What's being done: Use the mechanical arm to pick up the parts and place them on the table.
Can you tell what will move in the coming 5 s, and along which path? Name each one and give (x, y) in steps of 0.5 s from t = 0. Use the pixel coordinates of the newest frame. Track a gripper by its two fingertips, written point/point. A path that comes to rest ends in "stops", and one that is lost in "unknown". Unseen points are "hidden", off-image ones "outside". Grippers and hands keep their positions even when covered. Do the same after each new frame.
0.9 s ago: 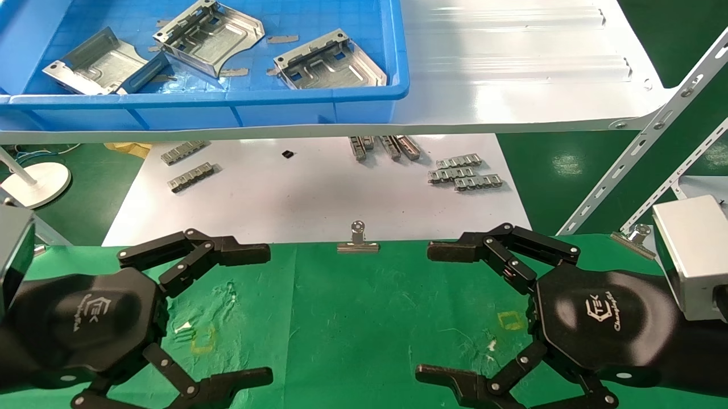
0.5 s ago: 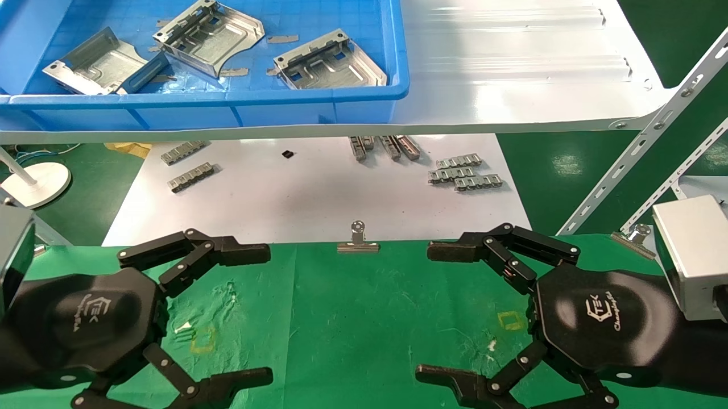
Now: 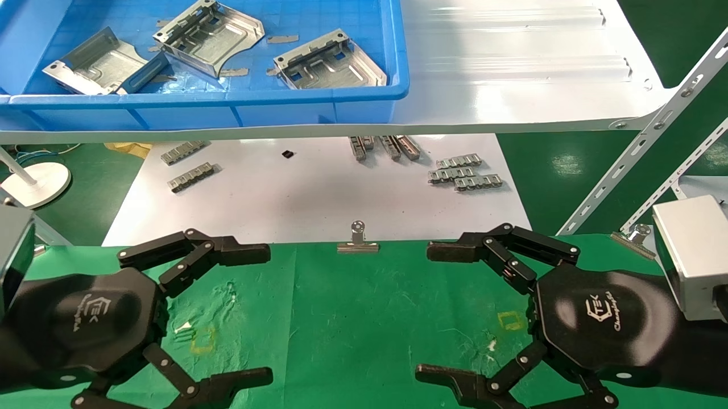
silver sheet-metal bracket: (212, 36) (212, 36) (212, 36) (212, 36) (212, 36) (212, 36) (212, 36) (212, 36) (210, 22) (212, 14) (239, 69)
robot's left gripper: (266, 359)/(264, 260) (266, 359)/(264, 260) (266, 359)/(264, 260) (266, 345)/(263, 248) (257, 112)/(229, 46) outside (210, 20)/outside (205, 30)/(173, 6) (184, 12)/(169, 2) outside (256, 0)/outside
robot's right gripper: (424, 377)/(427, 253) (417, 365)/(421, 259) (406, 337)/(409, 278) (402, 314)/(403, 298) (402, 309)/(403, 303) (402, 309)/(403, 303) (402, 310)/(403, 301) (404, 326)/(406, 287) (412, 355)/(417, 265) (422, 375)/(426, 254) (424, 377)/(428, 252)

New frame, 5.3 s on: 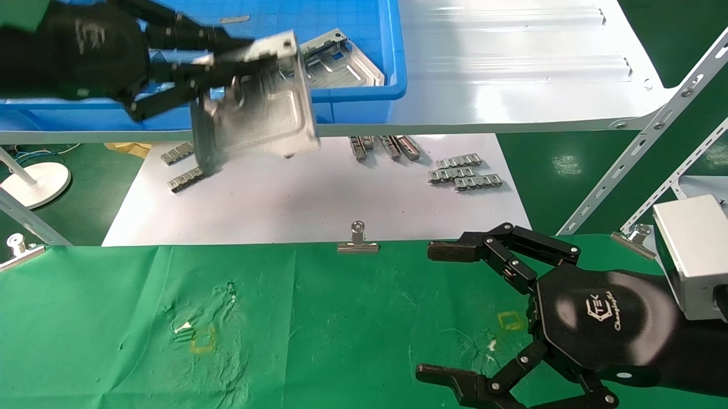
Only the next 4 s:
silver sheet-metal bracket: (255, 102) (215, 287) (205, 327) stops
robot's left gripper: (243, 72)/(241, 61) (222, 253)/(222, 245) (203, 294)/(204, 286) (209, 291)/(209, 278) (211, 269)/(207, 239) (221, 278)/(213, 229) (240, 281)/(230, 223) (255, 290)/(245, 224) (263, 323)/(257, 240)

